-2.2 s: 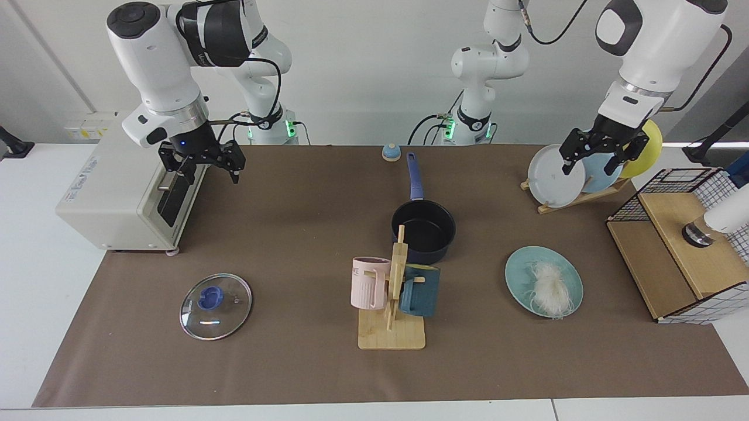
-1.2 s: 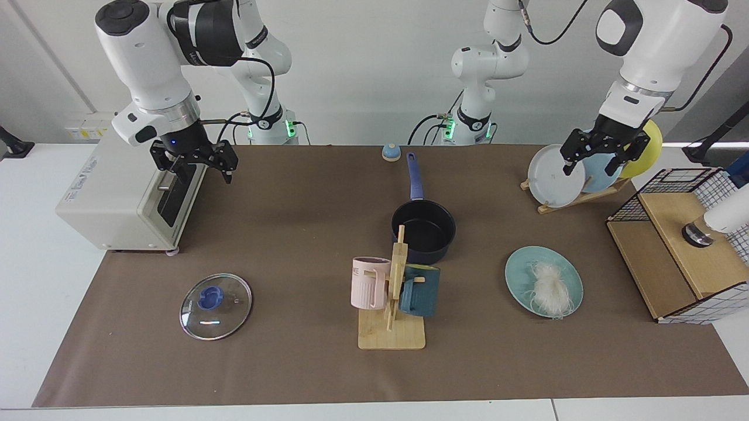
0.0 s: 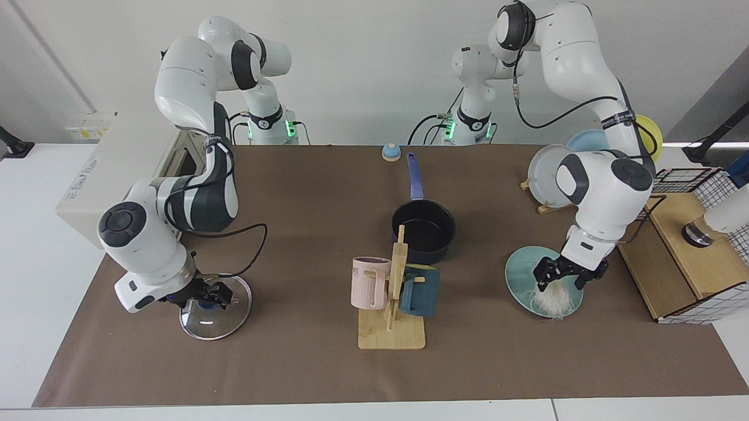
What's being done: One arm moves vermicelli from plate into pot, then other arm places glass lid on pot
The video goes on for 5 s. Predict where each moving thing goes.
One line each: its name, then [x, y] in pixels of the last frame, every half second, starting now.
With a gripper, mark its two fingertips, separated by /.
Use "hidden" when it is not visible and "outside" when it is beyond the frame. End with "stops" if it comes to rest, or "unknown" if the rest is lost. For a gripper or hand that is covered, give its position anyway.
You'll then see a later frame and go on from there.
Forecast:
white vermicelli bundle: [549, 289] [551, 293] [552, 294] [553, 294] [536, 239] [472, 215] [442, 222] [426, 232] stops
glass lid with blue knob: [215, 306] [215, 306] [215, 306] [215, 306] [215, 306] [213, 307] [209, 294] [207, 269] [223, 217] [277, 196] [364, 189]
robot's left gripper: [542, 289]/[577, 287] [533, 294]/[566, 292] [531, 293]/[559, 292] [542, 293]/[556, 292] [538, 243]/[550, 242] [459, 211]/[471, 210] [429, 215]/[440, 215] [419, 231]/[430, 231] [415, 237]/[434, 235] [467, 215]/[501, 209] [514, 193]/[554, 192]
robot's right gripper: [186, 305]/[224, 307] [193, 309]/[229, 310] [199, 307]/[234, 308] [198, 302]/[233, 303] [198, 300]/[233, 301] [196, 305]/[220, 306] [195, 305]/[219, 305] [188, 265]/[215, 265] [201, 208]/[229, 207] [259, 191]/[286, 190] [352, 170]/[377, 171]

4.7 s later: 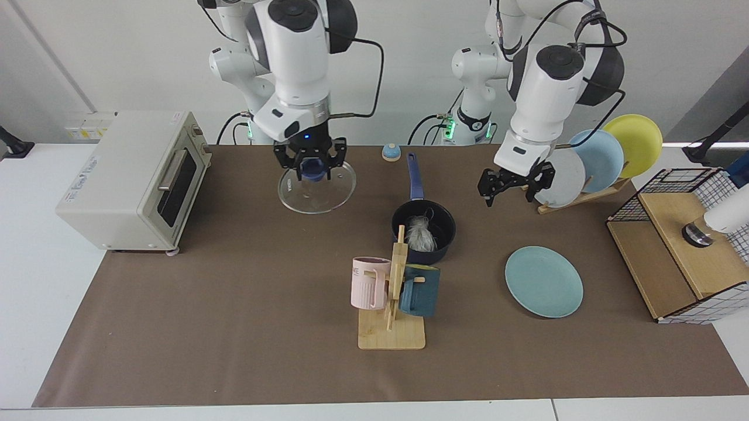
glass lid with blue knob: [317, 187] [396, 191] [416, 212] [421, 221] stops
robot's left gripper: [489, 205]/[526, 200] [523, 194]/[563, 192] [531, 196]/[569, 191] [539, 195]/[576, 189] [541, 194]/[577, 189] [543, 195]/[579, 191] [550, 192]/[587, 189] [552, 190]/[589, 188] [553, 183]/[591, 180] stops
robot's right gripper: [302, 179]/[328, 178] [383, 183]/[407, 184] [404, 204]/[427, 206] [413, 217]/[434, 218] [414, 220]/[435, 221] [414, 221]/[435, 222] [410, 217]/[443, 219] [403, 197]/[439, 199] [342, 190]/[380, 193] [264, 230]/[300, 234] [207, 240]/[244, 245]

